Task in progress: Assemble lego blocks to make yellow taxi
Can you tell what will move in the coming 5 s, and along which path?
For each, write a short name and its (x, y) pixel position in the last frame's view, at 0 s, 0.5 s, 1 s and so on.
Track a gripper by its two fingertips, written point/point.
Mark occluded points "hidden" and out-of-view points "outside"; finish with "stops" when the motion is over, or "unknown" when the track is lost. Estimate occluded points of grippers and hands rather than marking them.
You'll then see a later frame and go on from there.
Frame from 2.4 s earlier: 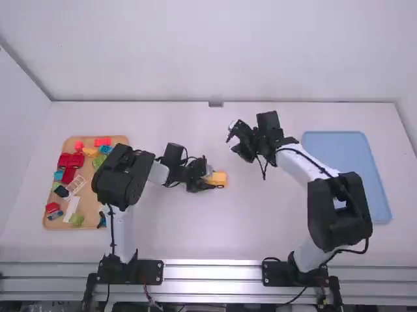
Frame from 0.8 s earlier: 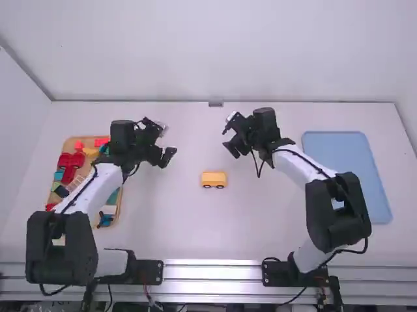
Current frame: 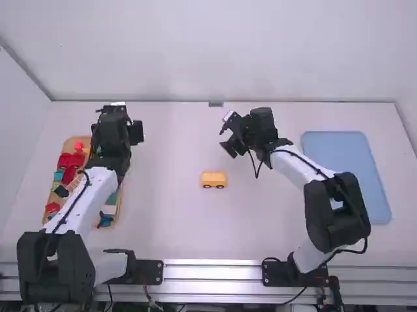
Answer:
robot's left gripper: (102, 124)/(133, 122) (77, 117)/(106, 111) (88, 121)/(113, 116) (80, 149)/(98, 132) (88, 157)/(96, 143) (92, 159)/(96, 151) (94, 158)/(96, 154) (83, 141)/(86, 137) (111, 131)/(115, 128) (174, 130)/(178, 132) (185, 134)/(189, 137)
robot's right gripper: (221, 143)/(236, 123) (215, 140)/(230, 119) (215, 140)/(230, 119) (215, 142)/(230, 121) (215, 142)/(230, 121) (216, 143)/(231, 122) (216, 144)/(231, 123) (205, 130)/(220, 109) (204, 118)/(221, 101) (196, 121)/(201, 111) (191, 134)/(193, 127)

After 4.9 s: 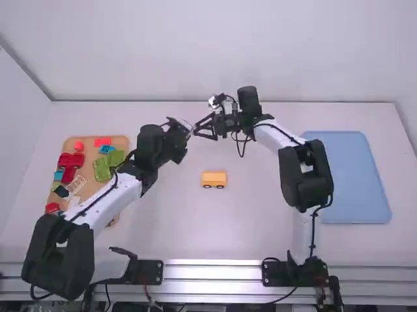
yellow lego roof block: hidden hidden hidden (189, 131) (188, 128) (186, 127) (188, 128) (195, 133) (202, 141) (203, 139) (203, 143)
robot's left gripper: (184, 133)/(188, 136) (185, 136)/(189, 139) (187, 135)/(191, 138) (189, 134)/(193, 137) (187, 130)/(191, 132) (185, 130)/(189, 131) (176, 127)/(197, 134) (177, 134)/(199, 145) (191, 140)/(197, 159) (199, 145)/(201, 165) (200, 140)/(205, 162)
robot's right gripper: (194, 132)/(196, 125) (189, 137)/(190, 130) (187, 135)/(189, 129) (186, 132)/(187, 128) (184, 127)/(185, 123) (184, 126)/(186, 121) (183, 126)/(184, 122) (197, 124)/(198, 121) (200, 142)/(199, 138) (202, 139)/(201, 131) (203, 143)/(202, 135)

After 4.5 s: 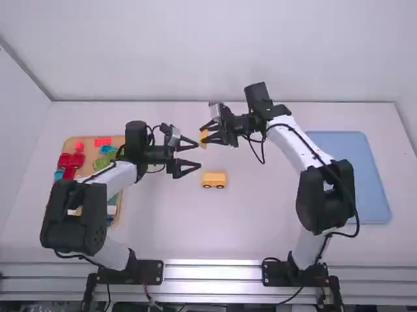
yellow lego roof block: (203, 139) (203, 143) (203, 144) (203, 145) (203, 146) (202, 147) (200, 149) (196, 159) (191, 169) (187, 178) (185, 181)
robot's left gripper: (199, 145)/(201, 165) (200, 140)/(205, 162) (200, 140)/(204, 158) (201, 139)/(204, 156) (202, 141)/(204, 157) (203, 146)/(203, 155) (203, 147)/(203, 154) (200, 148)/(202, 154) (186, 162)/(189, 168) (181, 176)/(181, 182) (182, 177)/(182, 185)
robot's right gripper: (202, 139)/(201, 131) (203, 143)/(202, 135) (202, 144)/(201, 136) (202, 146)/(200, 138) (201, 146)/(200, 139) (201, 149)/(199, 141) (201, 153)/(197, 133) (217, 114)/(236, 96) (239, 130)/(264, 123) (239, 126)/(264, 120) (239, 126)/(264, 120)

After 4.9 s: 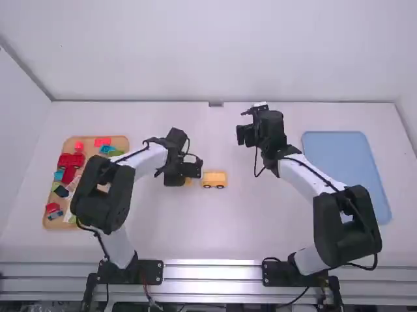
yellow lego roof block: (185, 181) (185, 181) (185, 181) (185, 181) (185, 181) (185, 182) (186, 182) (187, 180) (188, 169) (203, 172) (204, 172)
robot's left gripper: (182, 178)/(181, 184) (183, 175)/(182, 188) (185, 166)/(184, 189) (181, 164)/(183, 188) (183, 173)/(184, 192) (183, 177)/(184, 189) (185, 180)/(185, 187) (185, 178)/(186, 184) (185, 167)/(186, 174) (200, 169)/(200, 177) (201, 169)/(202, 177)
robot's right gripper: (239, 126)/(264, 120) (239, 126)/(264, 120) (239, 126)/(264, 120) (238, 126)/(263, 119) (237, 126)/(262, 119) (235, 127)/(260, 119) (235, 127)/(260, 120) (233, 136)/(256, 125) (224, 173)/(234, 150) (222, 185)/(223, 162) (216, 192)/(216, 169)

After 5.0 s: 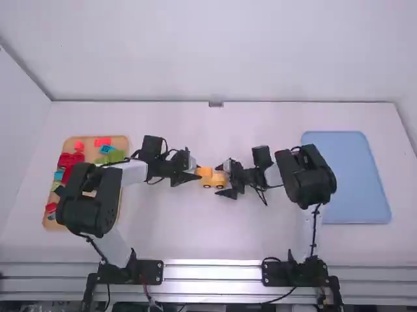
yellow lego roof block: (204, 172) (203, 172) (203, 172) (210, 174) (212, 175) (213, 175) (215, 176) (218, 175) (220, 175) (218, 174) (215, 175)
robot's left gripper: (201, 169)/(202, 177) (201, 169)/(202, 177) (201, 169)/(202, 177) (209, 170)/(209, 177) (209, 172)/(210, 179) (211, 173)/(211, 181) (213, 174)/(214, 181) (216, 174)/(216, 181) (217, 172)/(217, 179) (216, 171)/(216, 178) (214, 166)/(214, 184)
robot's right gripper: (216, 192)/(216, 169) (216, 188)/(218, 167) (216, 184)/(217, 171) (216, 185)/(217, 172) (216, 186)/(217, 173) (216, 186)/(217, 173) (217, 186)/(218, 172) (218, 184)/(219, 171) (219, 183)/(221, 170) (219, 183)/(220, 170) (216, 185)/(217, 172)

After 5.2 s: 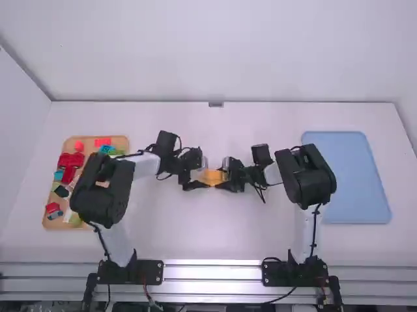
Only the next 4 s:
yellow lego car base with wheels: (214, 179) (225, 170) (293, 159) (333, 159) (330, 175) hidden hidden (330, 175) (330, 175)
yellow lego roof block: (214, 175) (225, 165) (293, 157) (334, 158) (333, 173) hidden hidden (333, 173) (333, 173)
robot's left gripper: (208, 162)/(209, 186) (175, 138)/(185, 159) (172, 136)/(184, 156) (165, 133)/(181, 151) (164, 134)/(181, 147) (155, 124)/(180, 141) (123, 128)/(149, 134) (125, 157)/(139, 158) (135, 179)/(139, 179)
robot's right gripper: (216, 185)/(217, 172) (226, 176)/(229, 164) (294, 152)/(307, 145) (326, 167)/(341, 169) (323, 170)/(349, 175) (303, 137)/(335, 134) (288, 147)/(314, 143) (292, 170)/(306, 171) (294, 182)/(298, 182)

